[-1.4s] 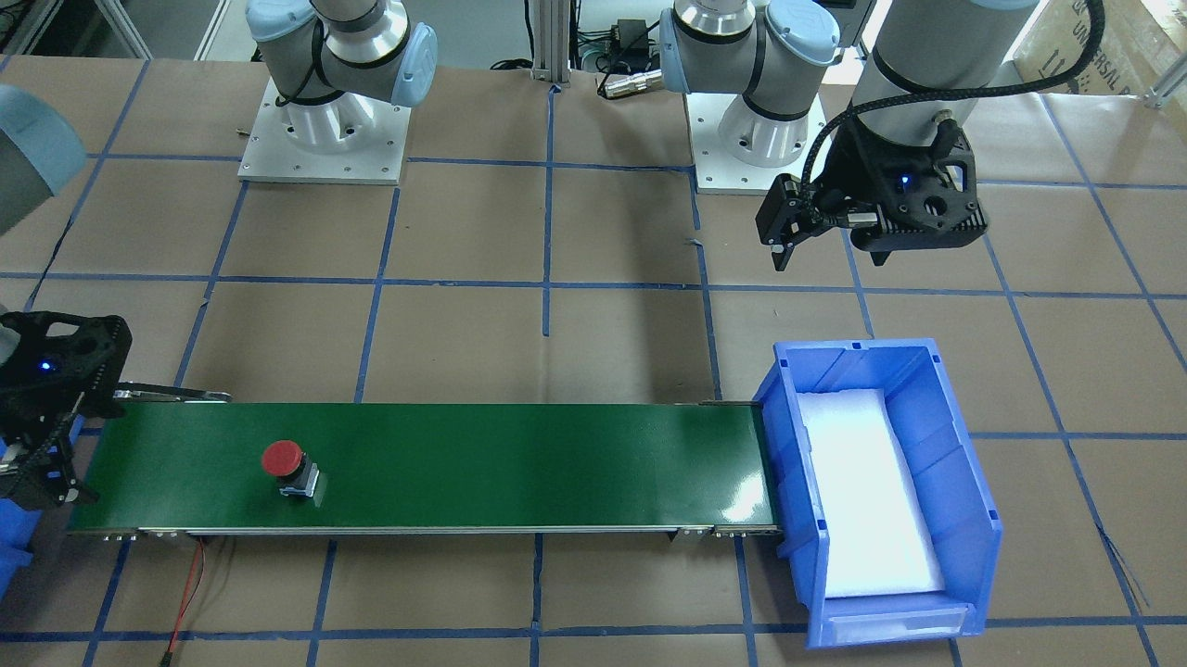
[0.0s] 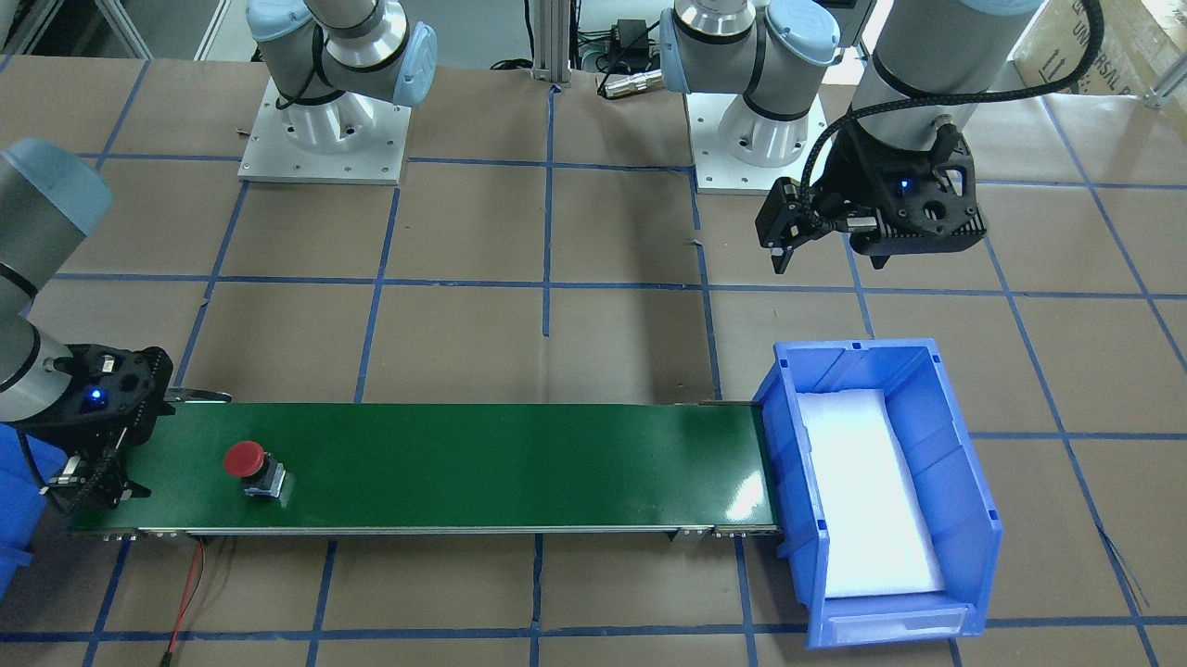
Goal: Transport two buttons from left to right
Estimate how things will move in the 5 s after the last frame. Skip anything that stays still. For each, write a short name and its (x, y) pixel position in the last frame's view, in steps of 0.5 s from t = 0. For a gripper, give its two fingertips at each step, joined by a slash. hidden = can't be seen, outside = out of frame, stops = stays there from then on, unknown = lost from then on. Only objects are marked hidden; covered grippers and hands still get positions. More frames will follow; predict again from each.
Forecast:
red push button: (256, 471) (242, 472) (229, 472) (216, 473) (203, 474) (190, 475) (180, 476) hidden hidden hidden hidden
robot's right gripper: (167, 416)/(142, 491) (166, 417)/(140, 493) (165, 423)/(139, 499) (179, 425)/(155, 500) (194, 427)/(172, 502) (189, 433)/(166, 506) (172, 460)/(162, 491) (154, 461)/(143, 493) outside outside outside

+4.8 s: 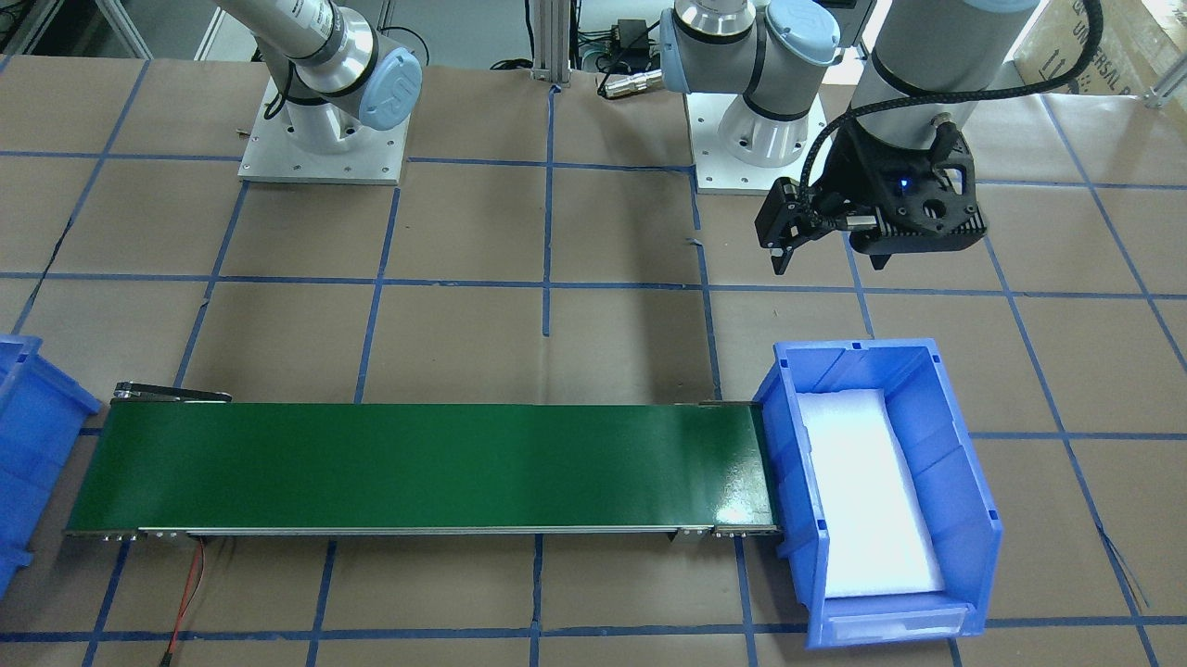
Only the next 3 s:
robot's right gripper: outside outside outside outside (83, 263)/outside (314, 226)/(220, 274) (375, 235)/(275, 262)

